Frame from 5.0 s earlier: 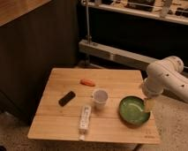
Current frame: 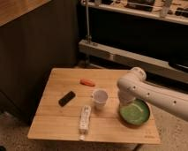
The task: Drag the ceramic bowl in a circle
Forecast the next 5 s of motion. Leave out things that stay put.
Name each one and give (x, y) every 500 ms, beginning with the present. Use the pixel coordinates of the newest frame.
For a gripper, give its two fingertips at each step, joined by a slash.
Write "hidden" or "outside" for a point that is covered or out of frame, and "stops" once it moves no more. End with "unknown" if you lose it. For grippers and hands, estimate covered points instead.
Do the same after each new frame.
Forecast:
robot's right gripper: (121, 105)/(119, 101) (125, 108)/(120, 98) (120, 111)/(114, 96) (125, 111)/(115, 93) (140, 115)/(128, 96) (144, 125)/(131, 104) (141, 128)/(130, 107) (138, 125)/(127, 106) (136, 123)/(129, 109) (137, 125)/(130, 112) (135, 119)/(133, 116)

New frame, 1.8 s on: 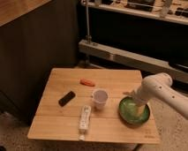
green ceramic bowl: (135, 110) (135, 110) (135, 110) (134, 110) (134, 109) (133, 108) (133, 108) (131, 107) (128, 106) (125, 105) (123, 104)
translucent plastic cup: (100, 99) (100, 99) (100, 99) (100, 99) (100, 99) (100, 99) (100, 99) (99, 99) (98, 98) (97, 98) (96, 98)
robot's right gripper: (135, 111)/(123, 93) (143, 120)/(131, 101) (142, 128)/(130, 108) (139, 126)/(127, 106) (136, 123)/(128, 108) (137, 125)/(129, 110) (135, 121)/(132, 115) (134, 118)/(132, 115) (132, 120)/(129, 114) (125, 117)/(124, 116) (118, 109)/(117, 108)

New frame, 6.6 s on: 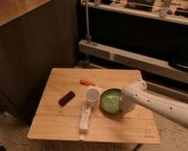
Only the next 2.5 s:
green ceramic bowl: (114, 101) (113, 100) (113, 100) (114, 96) (120, 96) (128, 97)
robot's right gripper: (121, 110)/(120, 109) (120, 108)/(119, 107) (120, 109)/(120, 108) (122, 103)/(121, 102) (126, 100)/(125, 99) (136, 106)/(136, 105)

